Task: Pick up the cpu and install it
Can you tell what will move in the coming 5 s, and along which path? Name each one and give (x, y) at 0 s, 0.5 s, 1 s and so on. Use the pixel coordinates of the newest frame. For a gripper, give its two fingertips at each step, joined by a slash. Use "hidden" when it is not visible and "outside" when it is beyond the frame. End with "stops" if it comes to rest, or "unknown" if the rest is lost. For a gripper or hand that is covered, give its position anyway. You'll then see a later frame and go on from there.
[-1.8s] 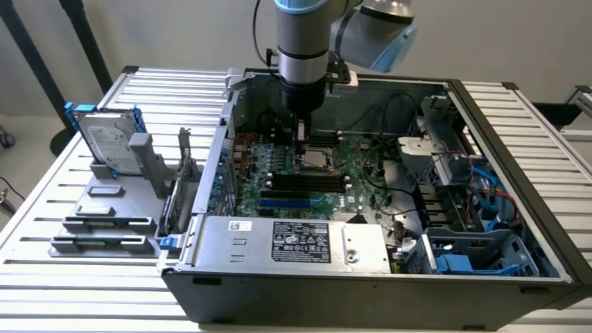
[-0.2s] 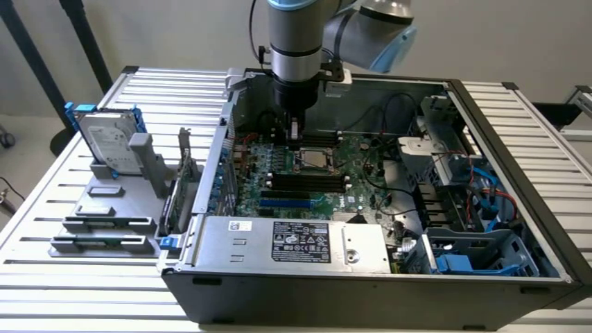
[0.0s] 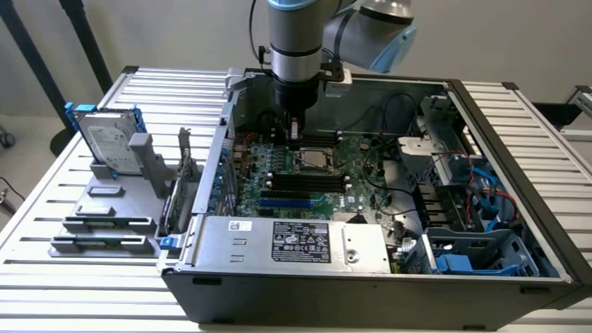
gripper: (295, 149)/(295, 149) (296, 149)/(296, 149) (305, 150)/(305, 150) (317, 148)/(317, 148) (329, 144)/(329, 144) (341, 140)/(341, 139) (353, 135)/(353, 135) (365, 135)/(365, 135) (370, 138)/(370, 137) (369, 141)/(368, 141) (367, 145)/(367, 144)

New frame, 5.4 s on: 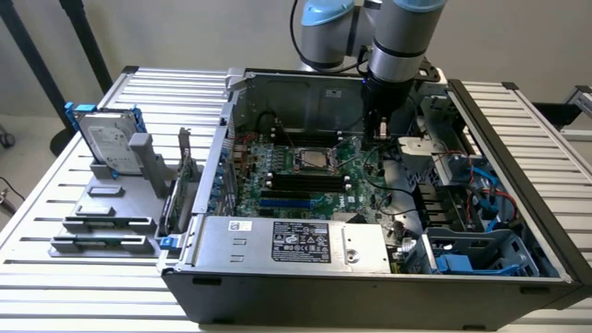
metal CPU socket load plate: (340, 151) (340, 150) (337, 149) (333, 148) (330, 148) (327, 148) (324, 149) (320, 150) (317, 152) (316, 155) (314, 157)
gripper: (366, 147)/(366, 147) (362, 147)/(362, 147) (356, 147)/(356, 146) (349, 146)/(349, 146) (340, 145)/(340, 145) (330, 144)/(330, 144) (321, 145)/(321, 144) (313, 145)/(313, 145) (304, 147)/(304, 146) (297, 149)/(297, 149) (296, 152)/(296, 152)

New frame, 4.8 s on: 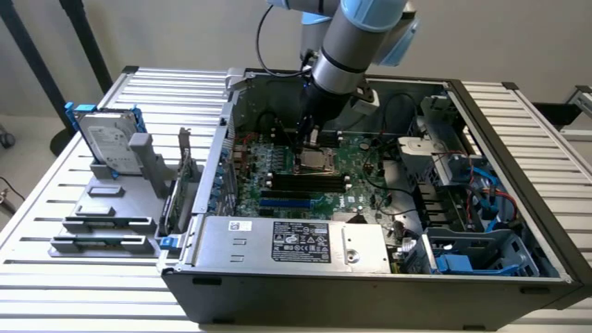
gripper: (296, 151)/(296, 151) (296, 153)/(296, 153) (296, 156)/(296, 156) (296, 156)/(296, 156) (294, 154)/(294, 154) (288, 152)/(288, 152) (286, 151)/(286, 151) (286, 151)/(286, 151) (286, 151)/(286, 151) (284, 151)/(284, 151) (277, 147)/(277, 146)

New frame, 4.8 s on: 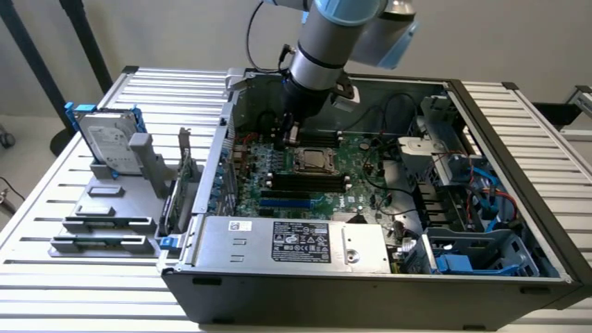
gripper: (280, 149)/(280, 149) (274, 142)/(274, 141) (274, 138)/(274, 137) (275, 136)/(275, 136) (277, 135)/(277, 135) (278, 135)/(278, 134) (275, 134)/(275, 134) (268, 133)/(268, 133) stops

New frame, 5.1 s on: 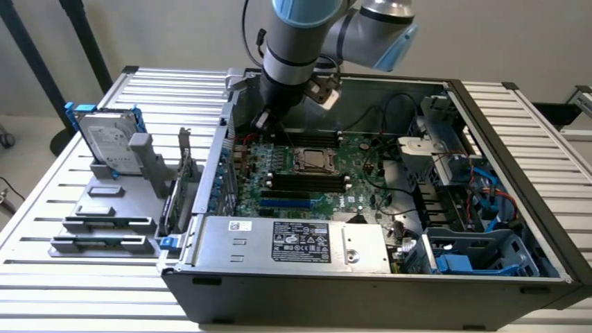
thin metal socket lever: (287, 135) (287, 135) (287, 135) (287, 135) (287, 135) (289, 135) (292, 134) (294, 133) (299, 135) (306, 137) (307, 138)
gripper: (271, 131)/(272, 131) (273, 129)/(273, 129) (274, 125)/(274, 125) (274, 125)/(274, 125) (275, 125)/(275, 125) (276, 124)/(277, 124) (279, 124)/(279, 123) (285, 124)/(285, 124) (292, 125)/(292, 124) (296, 126)/(297, 126) (297, 129)/(297, 129)

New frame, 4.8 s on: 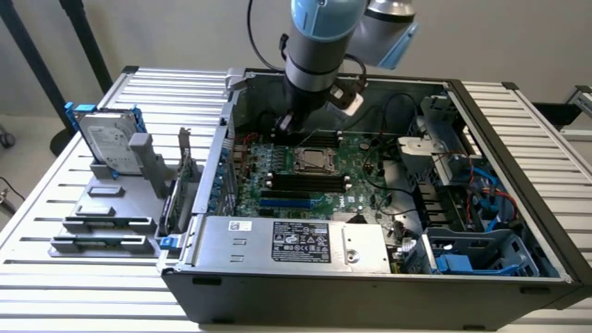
gripper: (297, 128)/(297, 127) (297, 131)/(297, 131) (297, 134)/(297, 134) (297, 137)/(297, 137) stops

